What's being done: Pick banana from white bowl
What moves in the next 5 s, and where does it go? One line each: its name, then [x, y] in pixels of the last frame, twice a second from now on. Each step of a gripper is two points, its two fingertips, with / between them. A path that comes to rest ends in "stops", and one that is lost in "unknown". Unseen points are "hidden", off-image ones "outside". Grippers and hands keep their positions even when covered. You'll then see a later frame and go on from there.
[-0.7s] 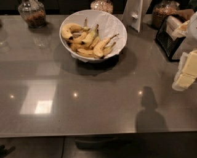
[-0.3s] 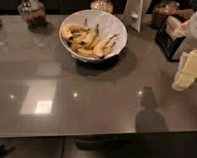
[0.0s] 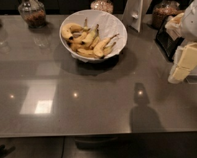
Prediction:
robot gripper: [166, 27]/[172, 81] [139, 16]/[156, 67] [110, 11]/[141, 58] [109, 10]/[141, 57] [102, 11]/[135, 53] [91, 11]/[124, 48] [88, 21]/[112, 44] [89, 32]/[101, 41] [90, 36]/[102, 44] [91, 39]/[105, 49] [93, 41]/[107, 51]

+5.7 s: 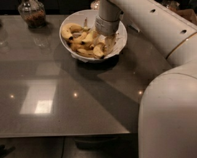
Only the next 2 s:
yellow banana with long stem: [102, 46] [100, 46] [98, 45] [97, 43] [98, 40]
robot gripper: [95, 45]/[107, 53] [93, 45]/[105, 52] [92, 46]/[102, 51] [92, 42]/[101, 47] [95, 37]/[104, 44]

